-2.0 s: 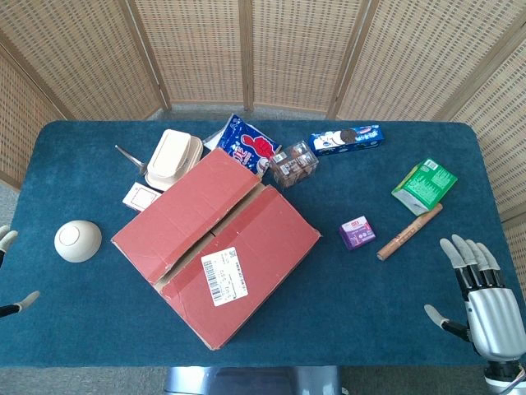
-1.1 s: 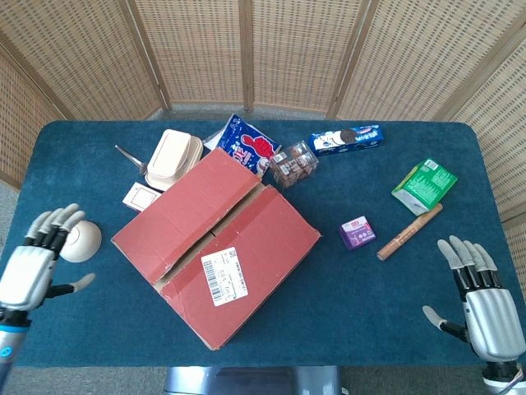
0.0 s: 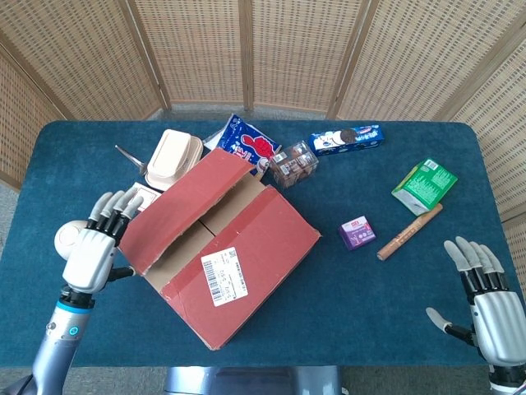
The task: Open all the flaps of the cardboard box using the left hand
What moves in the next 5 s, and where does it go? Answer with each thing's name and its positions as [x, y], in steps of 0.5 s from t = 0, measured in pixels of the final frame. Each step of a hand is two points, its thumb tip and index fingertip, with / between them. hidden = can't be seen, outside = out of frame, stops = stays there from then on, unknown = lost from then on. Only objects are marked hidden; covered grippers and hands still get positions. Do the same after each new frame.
red cardboard box: [215, 249] [210, 239] [204, 234] [206, 237] [205, 237] [205, 237] [205, 237] [205, 237] [205, 237] [208, 238] [219, 251]
left robot hand: [151, 265]/[142, 198] [103, 237]/[83, 170] [68, 192]/[37, 126] [104, 211]/[91, 145] [152, 239]/[155, 173] [181, 248]/[193, 182] [193, 245]/[206, 177] [218, 245]/[233, 173] [253, 249]/[265, 174] [285, 264]/[298, 189] [293, 282]/[315, 213]

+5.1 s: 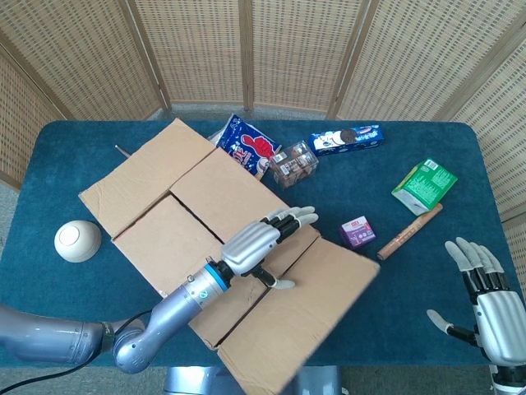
left robot hand: [294, 285]/[317, 216] [265, 270]/[293, 208] [220, 258]/[246, 200] [210, 235]/[231, 178] [219, 215]/[239, 154] [230, 175]/[251, 109] [266, 151]/[286, 86] [271, 161]/[290, 102] [232, 192]/[237, 156] [231, 213]/[218, 192] [241, 224]/[224, 208]
right robot hand: [428, 310]/[446, 242] [429, 311]/[448, 243] [427, 315]/[445, 245] [426, 315]/[442, 245] [426, 315]/[443, 246] [427, 312]/[444, 243] [430, 304]/[449, 235] [440, 297]/[463, 230] stops

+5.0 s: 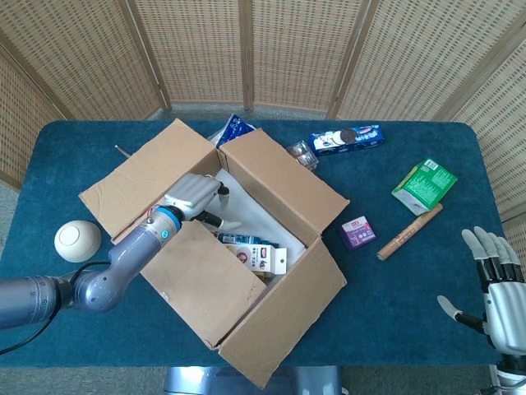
red cardboard box: [219, 245] [219, 245] [219, 245] [213, 245] [213, 245] [209, 247] [209, 247] [205, 246] [198, 249] [204, 258] [205, 258]
left robot hand: [241, 224]/[224, 208] [233, 236]/[213, 223] [218, 236]/[197, 222] [203, 235]/[182, 219] [193, 236]/[173, 226] [180, 238]/[163, 234] [167, 244]/[151, 239] [158, 262]/[142, 256] [140, 277]/[130, 271] [132, 256]/[127, 251] [109, 241]/[99, 223]
right robot hand: [438, 296]/[464, 230] [438, 297]/[463, 230] [436, 299]/[459, 233] [434, 301]/[458, 235] [430, 303]/[450, 237] [427, 304]/[447, 238] [427, 304]/[446, 238] [428, 303]/[448, 238] [428, 303]/[447, 237] [425, 303]/[443, 237] [425, 303]/[442, 237]

